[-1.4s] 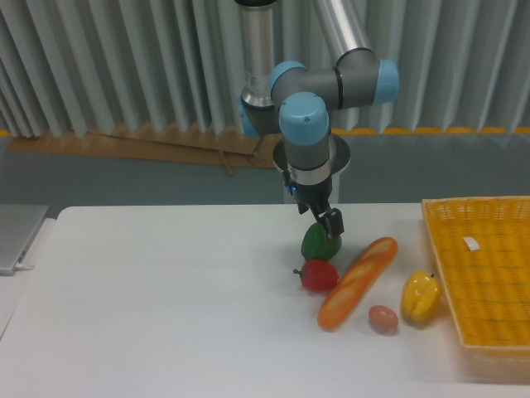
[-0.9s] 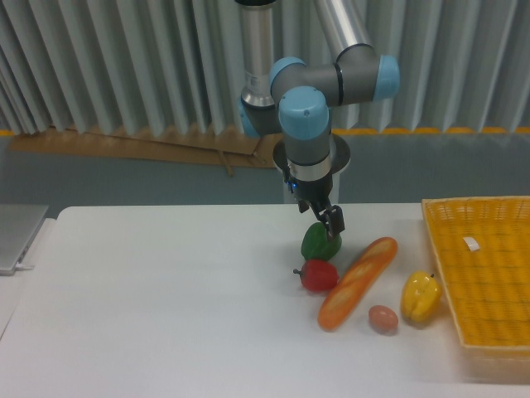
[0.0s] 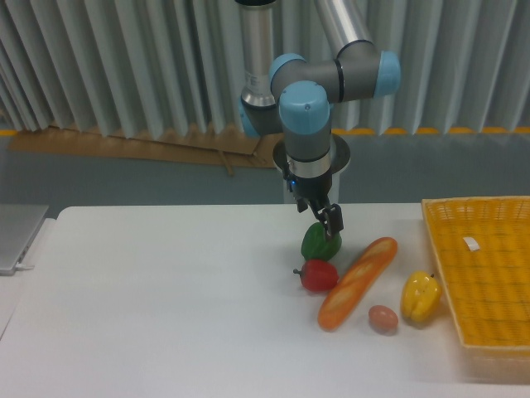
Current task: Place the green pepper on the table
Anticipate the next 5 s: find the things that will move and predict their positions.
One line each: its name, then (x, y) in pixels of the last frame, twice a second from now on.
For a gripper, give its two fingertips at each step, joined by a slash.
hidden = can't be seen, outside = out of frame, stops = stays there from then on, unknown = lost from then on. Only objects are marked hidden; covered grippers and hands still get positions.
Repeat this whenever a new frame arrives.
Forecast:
gripper: (329, 238)/(304, 212) (335, 238)/(314, 211) (392, 229)/(376, 200) (449, 239)/(432, 211) (483, 254)/(473, 224) (518, 277)/(511, 245) (519, 282)/(512, 249) (515, 282)/(510, 256) (514, 279)/(510, 254) (476, 273)/(473, 248) (428, 274)/(424, 250)

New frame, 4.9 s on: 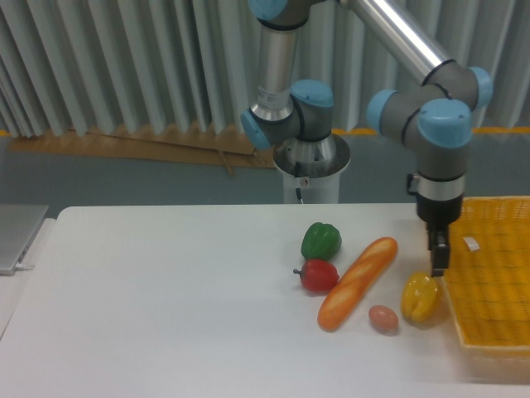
gripper: (436, 273)/(432, 249) (393, 280)/(388, 257) (342, 288)/(335, 265) (330, 292)/(323, 269) (331, 294)/(321, 262) (311, 259)/(303, 228) (289, 220)/(285, 190) (288, 208)/(284, 177) (289, 201)/(285, 171) (274, 205)/(270, 175) (273, 207)/(270, 176)

